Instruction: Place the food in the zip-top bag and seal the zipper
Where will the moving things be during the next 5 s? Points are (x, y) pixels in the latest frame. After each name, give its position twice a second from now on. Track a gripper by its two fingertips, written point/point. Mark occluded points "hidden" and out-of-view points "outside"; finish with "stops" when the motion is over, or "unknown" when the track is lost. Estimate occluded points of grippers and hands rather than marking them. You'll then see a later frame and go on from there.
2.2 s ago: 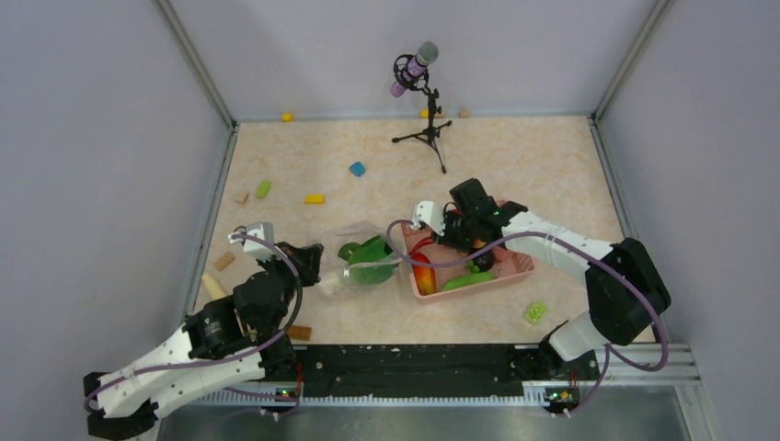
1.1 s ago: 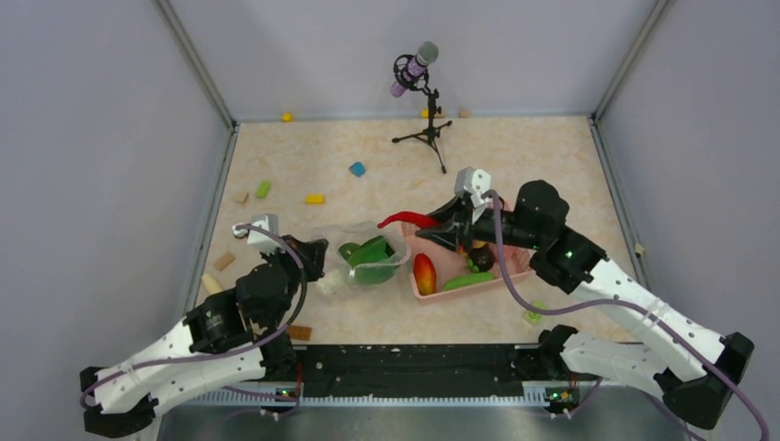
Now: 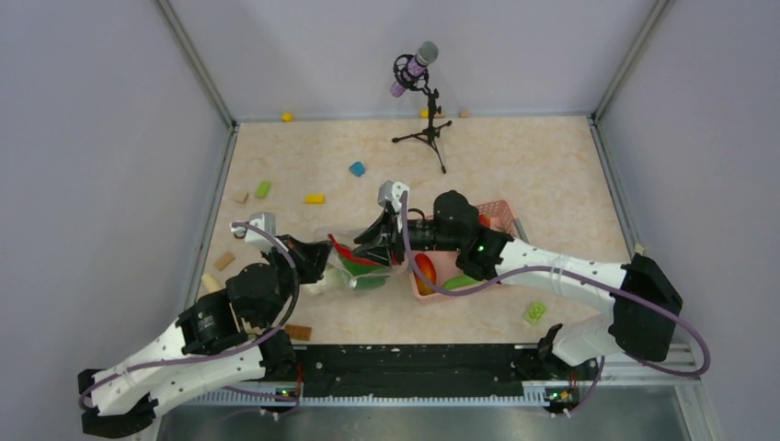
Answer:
bunch of small red fruits: (470, 231) (470, 230) (464, 229) (469, 227) (469, 227) (469, 227) (468, 227) (450, 235) (425, 246) (400, 260) (389, 261)
right gripper: (355, 240)/(352, 253) (367, 241)/(364, 256) (414, 233)/(434, 263) (417, 251)/(437, 270) (420, 245)/(438, 260) (424, 241)/(438, 252) (428, 238)/(436, 246) (425, 240)/(429, 247) (419, 242)/(421, 249) (414, 247)/(412, 253) (403, 246)/(401, 252)

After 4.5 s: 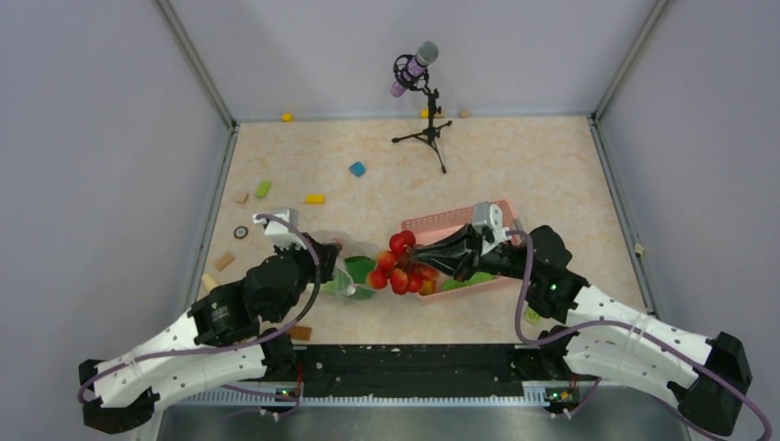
clear zip-top bag: (350, 267) (350, 270) (350, 274) (350, 277) (352, 280) (354, 282) (357, 283) (359, 283) (354, 279) (353, 281) (385, 283)
red chili pepper: hidden hidden hidden hidden hidden (347, 269) (353, 265) (361, 259) hidden hidden hidden
bunch of small red fruits: (399, 263) (388, 261) (378, 259) (374, 261) (374, 273) (373, 286) (373, 288) (370, 283) (351, 277) (341, 275) (378, 274)
green and white bok choy: (346, 278) (345, 281) (344, 285) (343, 288) (341, 290) (339, 292) (339, 295) (342, 299) (351, 300) (352, 304) (388, 311)
left gripper: (340, 244)/(341, 249) (342, 250)/(343, 255) (344, 256)/(345, 261) (347, 260)/(348, 265) (346, 257)/(347, 262) (344, 255)/(345, 259) (349, 254)/(350, 259) (356, 255)/(357, 260) (349, 252)/(350, 257) (336, 251)/(337, 256) (359, 254)/(360, 259)
right gripper: (413, 250)/(411, 256) (403, 246)/(401, 251) (392, 242)/(391, 247) (385, 247)/(384, 252) (385, 273)/(383, 278) (385, 298)/(383, 303) (378, 294)/(377, 299) (365, 268)/(366, 274) (344, 242)/(351, 253) (354, 255)/(357, 276) (389, 238)/(375, 278)

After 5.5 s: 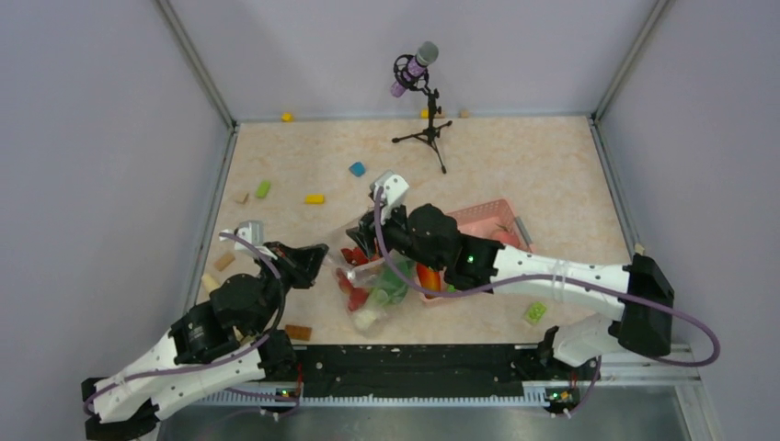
dark purple mangosteen: hidden hidden hidden (475, 262) (475, 262) hidden hidden hidden (461, 236) (432, 218) (381, 220)
right gripper: (346, 231)/(367, 257) (345, 238)/(339, 253) (394, 243)/(412, 254) (443, 253)/(490, 252) (450, 264)/(497, 259) (451, 270)/(493, 265) (455, 270)/(487, 267) (456, 266)/(484, 261) (451, 240)/(468, 256) (423, 210)/(428, 229) (374, 209)/(370, 225)

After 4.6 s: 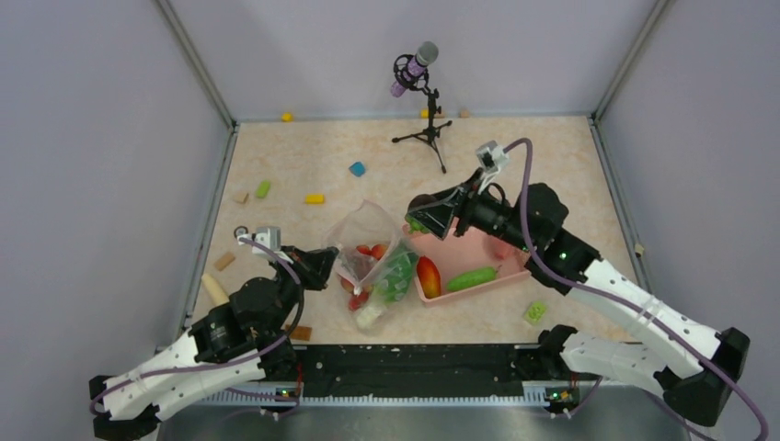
bunch of small red fruits: (363, 273) (363, 274) (361, 277) (360, 280) (360, 280) (359, 280) (357, 279) (348, 280) stops
dark purple mangosteen: (422, 212) (371, 223) (357, 238) (372, 246) (376, 245) (375, 245) (374, 248) (373, 262) (375, 272) stops
green and white bok choy: (388, 290) (388, 290) (388, 290) (388, 290) (388, 290) (388, 290) (385, 292) (374, 301) (367, 307) stops
right gripper: (413, 202)/(416, 219) (366, 213)/(361, 229) (345, 229)/(352, 245) (345, 239)/(375, 257) (369, 235)/(396, 257) (418, 235)/(448, 253) (447, 255)/(496, 252) (459, 253)/(510, 247) (468, 250)/(521, 244) (473, 248)/(522, 247) (478, 247)/(521, 249)

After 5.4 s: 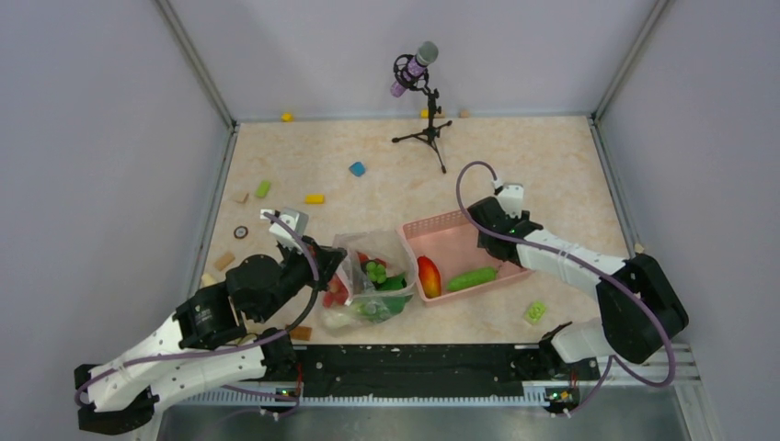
clear zip-top bag: (369, 279) (368, 279) (368, 279) (369, 279) (369, 279) (368, 279) (366, 279) (361, 277) (351, 274) (337, 272) (353, 275)
bunch of small red fruits: (344, 281) (343, 281) (343, 281) (344, 281) (344, 281) (344, 281) (342, 281) (338, 281) (328, 276) (315, 266) (330, 269)
dark purple mangosteen: (375, 270) (374, 270) (374, 270) (377, 269) (376, 269) (373, 269) (370, 269) (361, 265) (351, 264) (339, 266) (364, 268)
pink peach: hidden (496, 245) (456, 227) (425, 236) (391, 263) (385, 269) (387, 268) (381, 262) (371, 263) (356, 272) (380, 279)
green and white bok choy: (367, 307) (367, 307) (367, 307) (367, 307) (367, 307) (367, 308) (366, 308) (363, 304) (350, 300) (328, 297) (345, 301)
left gripper: (346, 249)/(346, 253) (345, 249)/(345, 253) (344, 248)/(344, 253) (346, 247)/(346, 252) (346, 247)/(346, 252) (346, 247)/(346, 252) (342, 247)/(342, 252) (328, 241)/(328, 246) (317, 238)/(317, 242) (310, 238)/(310, 242) (339, 237)/(339, 241)
right gripper: (481, 247)/(518, 250) (479, 248)/(514, 247) (467, 218)/(457, 234) (441, 222)/(432, 245) (399, 242)/(395, 271) (394, 236)/(384, 267) (400, 239)/(391, 268) (429, 252)/(454, 260) (439, 261)/(477, 258) (426, 265)/(455, 264) (422, 273)/(446, 270)

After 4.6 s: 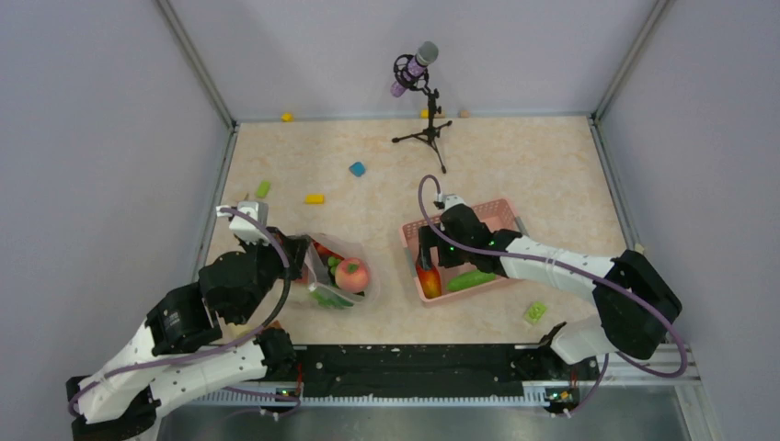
clear zip-top bag: (333, 272) (355, 275) stops
bunch of small red fruits: (311, 263) (333, 270) stops
dark purple mangosteen: (335, 267) (368, 268) (361, 266) (358, 264) (358, 264) (358, 264) (358, 264) hidden hidden hidden (362, 258)
pink peach: (352, 274) (383, 279) (377, 275) (374, 273) (375, 274) (375, 274) (375, 274) (375, 274) (375, 275) (375, 277) (376, 269)
red-orange mango: (428, 277) (432, 277) (438, 277) (441, 275) (442, 269) (427, 253) (389, 251) (364, 251) (360, 253) (366, 271) (369, 269)
green and white bok choy: (322, 296) (349, 302) stops
left gripper: (308, 238)/(308, 242) (341, 236)/(341, 241) (333, 234)/(333, 239) stops
right gripper: (423, 267)/(448, 266) (422, 274)/(446, 270) (427, 272)/(450, 270) (430, 266)/(453, 269) (430, 253)/(452, 267) (421, 235)/(432, 254) (390, 223)/(375, 244) (366, 223)/(349, 247) (362, 216)/(342, 241) (379, 217)/(356, 242) (397, 226)/(386, 239)

